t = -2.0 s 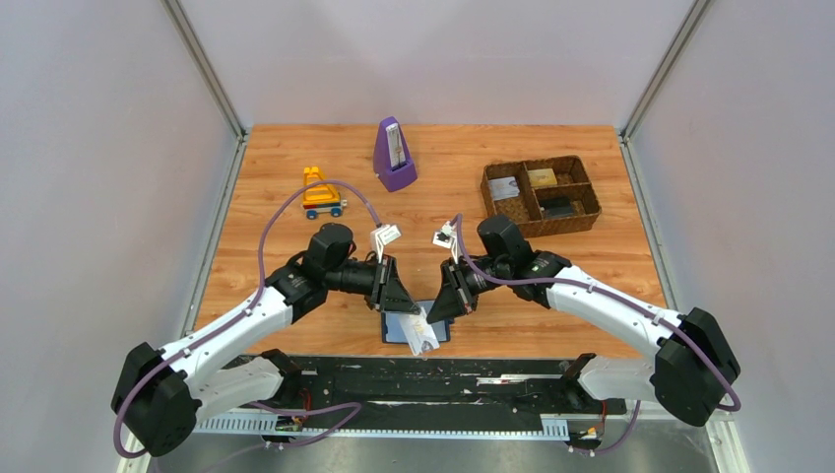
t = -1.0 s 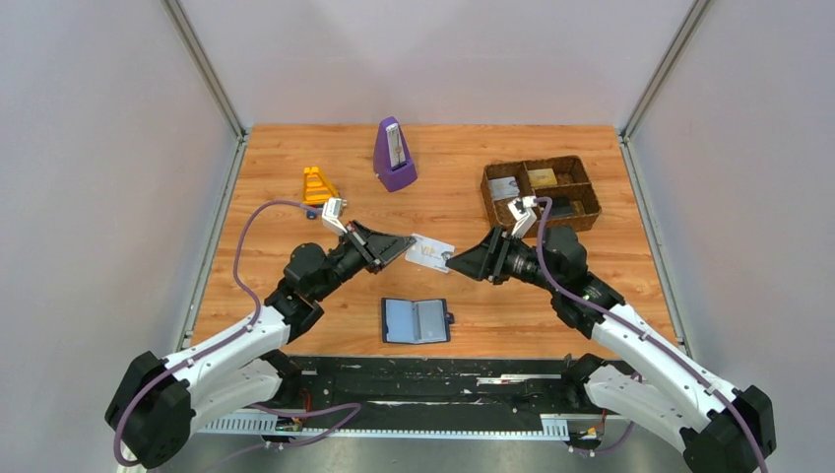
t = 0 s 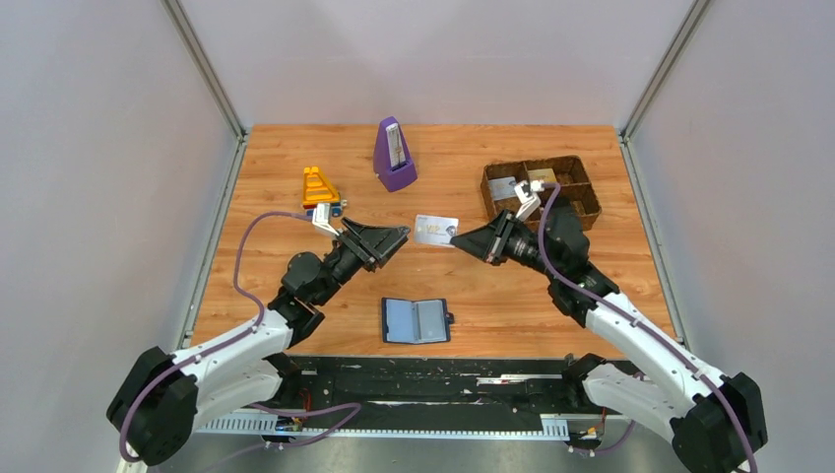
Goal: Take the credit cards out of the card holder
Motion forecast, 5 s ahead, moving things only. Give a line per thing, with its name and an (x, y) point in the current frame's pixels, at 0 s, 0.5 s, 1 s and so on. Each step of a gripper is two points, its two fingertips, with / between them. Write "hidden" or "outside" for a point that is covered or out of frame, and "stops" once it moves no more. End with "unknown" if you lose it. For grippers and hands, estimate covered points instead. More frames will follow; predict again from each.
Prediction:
white credit card: (436, 230) (480, 199) (524, 169) (515, 172) (507, 178) (504, 181) (504, 186) stops
robot's left gripper: (405, 235)/(408, 226) (383, 240)/(408, 235) (350, 235)/(386, 241) (332, 235)/(370, 244) (324, 231)/(363, 239) (320, 230)/(359, 236) (325, 232)/(364, 239) (347, 255)/(382, 258) (372, 294)/(395, 294) (378, 309)/(392, 309) (382, 313)/(395, 312)
robot's right gripper: (452, 238)/(453, 238) (508, 186)/(509, 186) (539, 173)/(539, 173) (528, 174)/(529, 174) (520, 178)/(520, 179) (517, 181)/(518, 182) (517, 172)/(523, 176) (523, 159)/(532, 165) (495, 199)/(507, 204) (463, 254)/(476, 257) (427, 295)/(440, 296)

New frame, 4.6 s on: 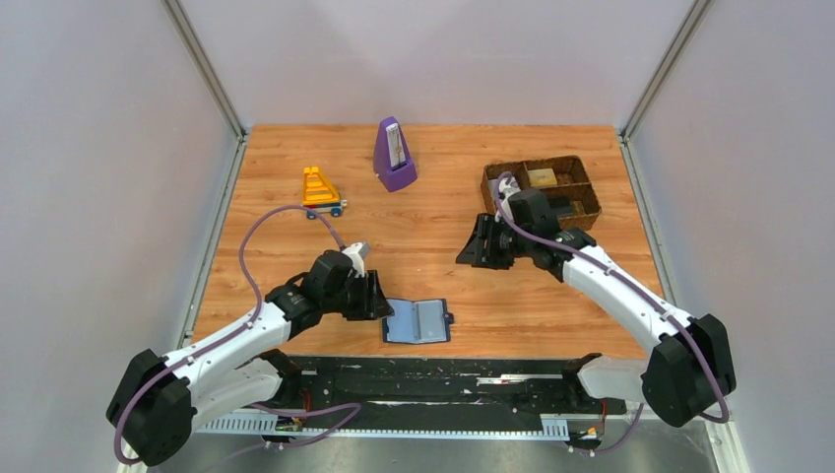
open blue card holder: (416, 320) (419, 321) (424, 321) (426, 321) (429, 321) stops
robot's left gripper: (380, 312)/(393, 311) (383, 314)/(394, 313) (390, 314)/(395, 314) (393, 311)/(399, 311) (398, 310)/(401, 310) (400, 309)/(403, 308) (400, 308)/(402, 308) (391, 309)/(395, 309) (387, 297)/(395, 297) (422, 309)/(428, 309) (413, 323)/(419, 323)
robot's right gripper: (458, 260)/(471, 263) (423, 299)/(436, 299) (415, 301)/(430, 301) (408, 312)/(428, 312) (406, 316)/(429, 315) (406, 318)/(427, 318) (410, 318)/(426, 318) (409, 319)/(425, 318) (416, 313)/(434, 312) (434, 317)/(451, 317) (439, 312)/(455, 312)

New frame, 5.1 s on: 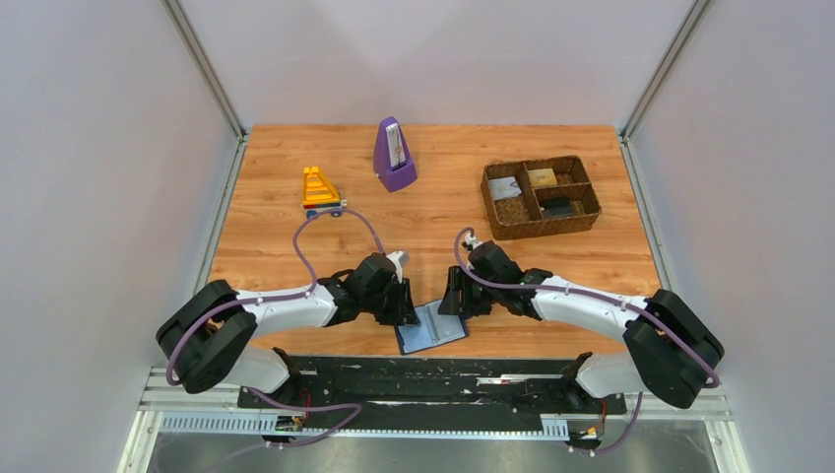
robot's left gripper: (414, 322)/(419, 322) (415, 320)/(420, 320) (415, 320)/(421, 320) (409, 319)/(417, 319) (395, 303)/(404, 302) (407, 303)/(416, 302) (409, 317)/(416, 316) stops
robot's right gripper: (440, 311)/(456, 311) (441, 317)/(455, 317) (434, 318)/(447, 317) (426, 318)/(437, 318) (414, 320)/(424, 321) (409, 328)/(420, 329) (429, 318)/(442, 318) (440, 317)/(455, 317) stops

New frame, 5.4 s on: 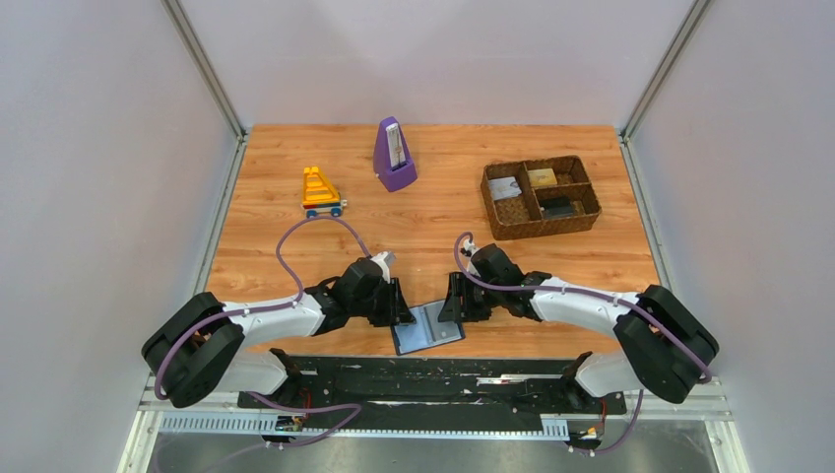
robot's left gripper: (409, 320)/(415, 320) (409, 321)/(415, 320) (410, 321)/(416, 320) (410, 321)/(416, 320) (404, 316)/(414, 315) (421, 283)/(432, 282) (428, 288)/(436, 287) (427, 302)/(435, 301) (415, 311)/(422, 310) (410, 321)/(417, 320) (415, 318)/(422, 316)

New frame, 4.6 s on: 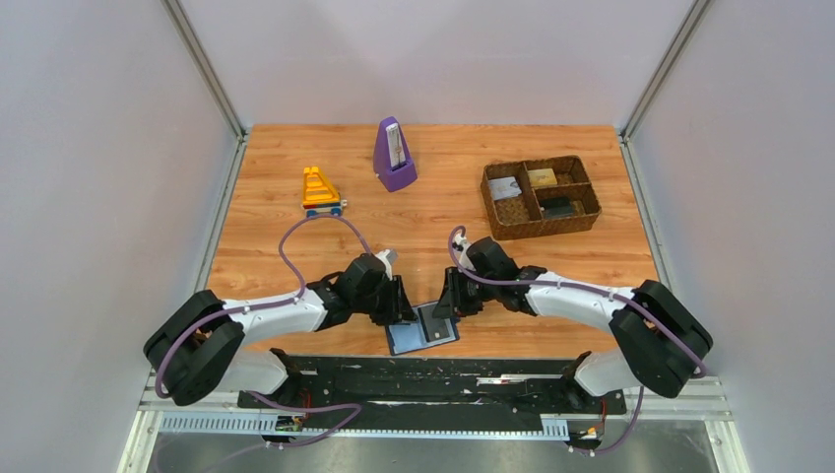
black credit card: (434, 323) (434, 323) (434, 323) (434, 323) (436, 321) (435, 321) (434, 321) (433, 321) (422, 320) (414, 318) (414, 319)
robot's left gripper: (411, 320)/(418, 319) (416, 318)/(424, 316) (420, 318)/(424, 317) (421, 318)/(421, 318) (419, 315)/(419, 315) (416, 319)/(420, 318) (418, 318)/(425, 316) (421, 318)/(421, 318) (412, 313)/(412, 313) stops
robot's right gripper: (433, 315)/(439, 315) (435, 317)/(440, 318) (434, 317)/(440, 317) (434, 316)/(439, 317) (435, 314)/(441, 314) (437, 315)/(444, 315) (437, 316)/(444, 316) (437, 316)/(443, 316) (438, 315)/(444, 315) (435, 311)/(443, 310) (424, 299)/(434, 294)

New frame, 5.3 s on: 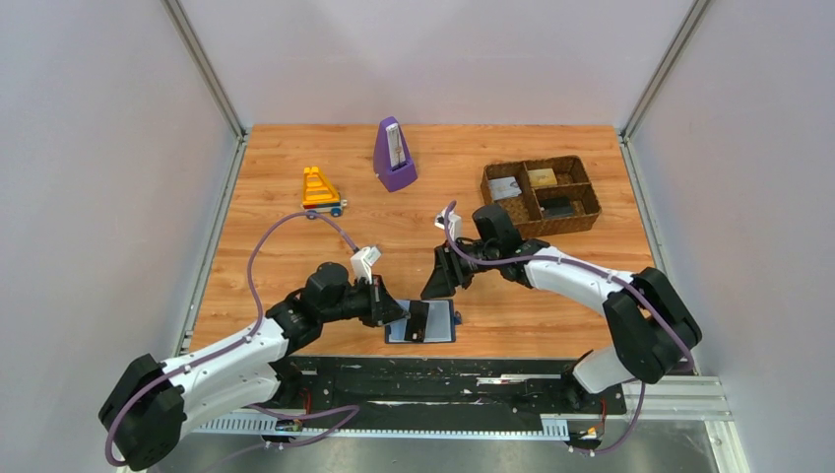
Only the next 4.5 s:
black credit card: (416, 321) (419, 318) (421, 310) (463, 254) (544, 201) (562, 195) (559, 196) (557, 198) stops
robot's left gripper: (409, 313)/(409, 313) (411, 311)/(411, 311) (408, 311)/(411, 312) (389, 288)/(415, 295) (365, 261)/(397, 274) (348, 262)/(382, 277) stops
robot's right gripper: (421, 295)/(429, 288) (424, 303)/(428, 299) (430, 306)/(430, 306) (471, 255)/(471, 255) (566, 183)/(567, 183) (576, 194)/(577, 195) (573, 195)/(574, 196) (569, 195)/(570, 196) (567, 196)/(568, 198) (563, 198)/(566, 203)

